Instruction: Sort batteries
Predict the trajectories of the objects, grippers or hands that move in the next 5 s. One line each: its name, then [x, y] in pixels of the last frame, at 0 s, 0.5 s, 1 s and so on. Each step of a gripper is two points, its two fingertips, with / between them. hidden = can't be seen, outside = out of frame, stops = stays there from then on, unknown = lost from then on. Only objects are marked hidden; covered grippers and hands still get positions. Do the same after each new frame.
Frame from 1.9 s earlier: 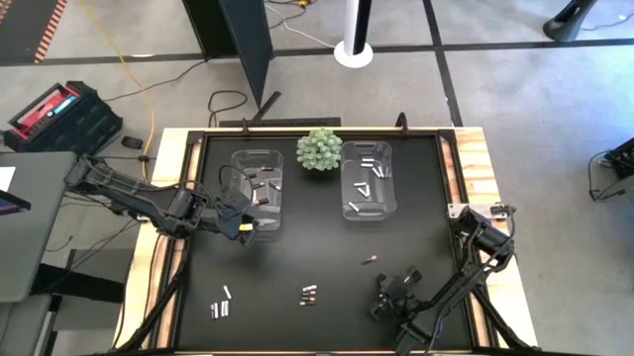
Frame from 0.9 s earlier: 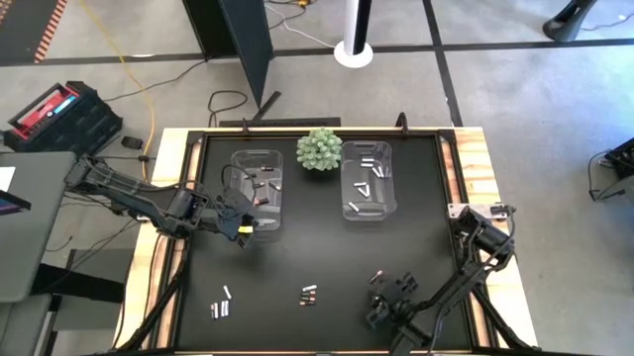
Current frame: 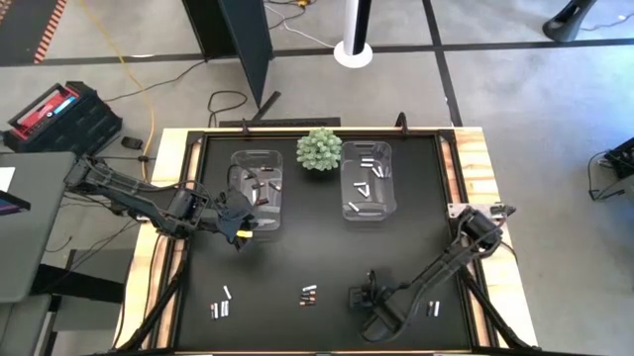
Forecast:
black and copper battery: [372, 273] [365, 267] [360, 264] hidden hidden hidden hidden hidden [350, 231] stops
clear plastic container: [369, 181] [369, 181] [369, 181] [369, 181] [369, 181] [373, 183] [376, 186] stops
right gripper: [368, 305]/[371, 274] [361, 299]/[365, 268] [360, 295]/[359, 264] [358, 278]/[356, 247] [356, 259]/[351, 225] [355, 251]/[347, 220] [355, 250]/[348, 218] [358, 251]/[354, 218] [373, 259]/[373, 227] [381, 285]/[376, 268] [371, 298]/[369, 282]

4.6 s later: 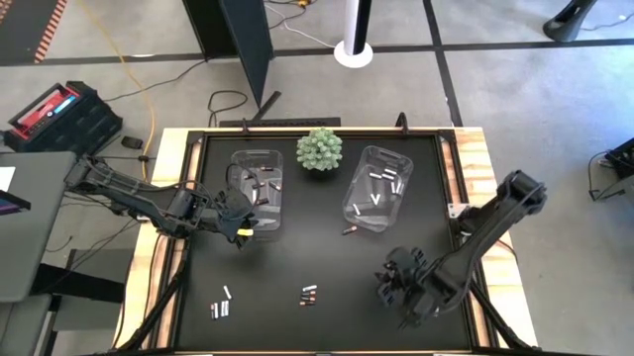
left gripper: [239, 250]/[242, 247] [239, 250]/[242, 247] [240, 263]/[244, 260] [242, 275]/[247, 272] [240, 289]/[248, 286] [228, 295]/[239, 291] [224, 296]/[235, 291] stops
right gripper: [379, 291]/[375, 275] [369, 300]/[368, 284] [385, 300]/[384, 285] [401, 300]/[400, 285] [412, 301]/[412, 286] [414, 302]/[414, 288] [413, 303]/[413, 289] [412, 303]/[412, 289] stops

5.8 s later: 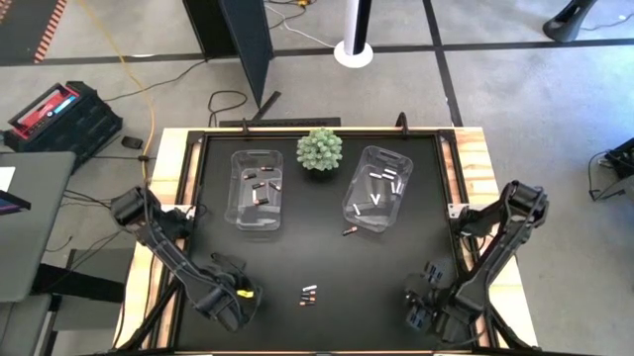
left gripper: [228, 289]/[233, 287] [253, 279]/[258, 277] [295, 249]/[300, 248] [328, 208]/[333, 207] [344, 193]/[349, 193] [353, 199]/[357, 198] [354, 203]/[359, 202] [356, 204]/[359, 202] stops
right gripper: [406, 303]/[405, 291] [411, 283]/[408, 273] [406, 265]/[405, 257] [396, 254]/[401, 245] [392, 247]/[398, 239] stops

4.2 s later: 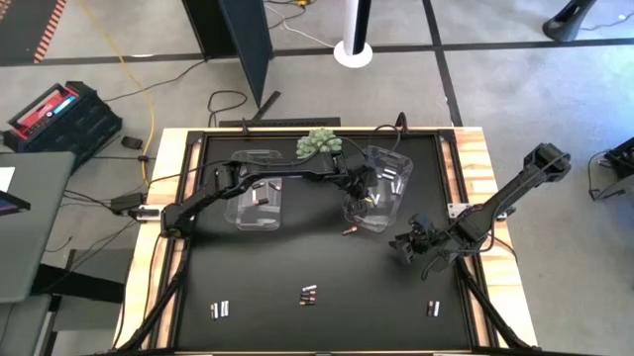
left gripper: [357, 205]/[360, 202] [357, 205]/[362, 200] [357, 206]/[363, 199] [357, 206]/[363, 199] [348, 198]/[356, 195] [321, 216]/[329, 212] [272, 253]/[280, 249] [223, 292]/[232, 290] [222, 305]/[231, 304] [223, 310]/[232, 309] [223, 310]/[232, 310]
right gripper: [389, 244]/[396, 237] [389, 244]/[396, 237] [389, 244]/[396, 237] [389, 244]/[396, 237] [389, 244]/[396, 237] [392, 250]/[398, 242] [395, 256]/[401, 247] [398, 260]/[403, 251] stops

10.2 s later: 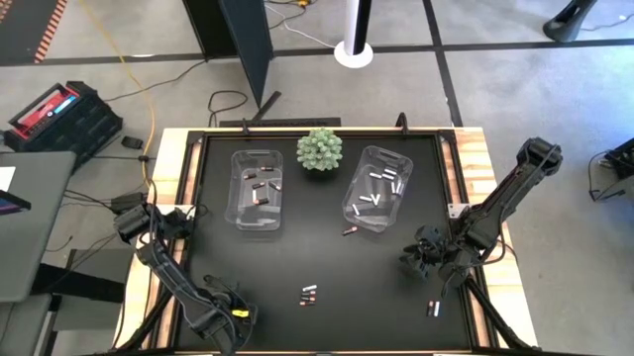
left gripper: [224, 309]/[229, 308] [244, 292]/[249, 291] [299, 255]/[304, 254] [335, 202]/[340, 202] [351, 190]/[356, 191] [350, 195]/[355, 197] [349, 194]/[355, 196] [348, 193]/[358, 196] [351, 194]/[363, 194] [328, 170]/[340, 170] [290, 154]/[302, 150]
right gripper: [399, 259]/[404, 250] [399, 259]/[404, 250] [398, 255]/[403, 246] [393, 246]/[399, 239] [387, 243]/[394, 237] [383, 246]/[391, 241] [381, 247]/[389, 242] [381, 249]/[388, 244] [381, 250]/[388, 246] [389, 256]/[392, 249] [398, 261]/[395, 250]

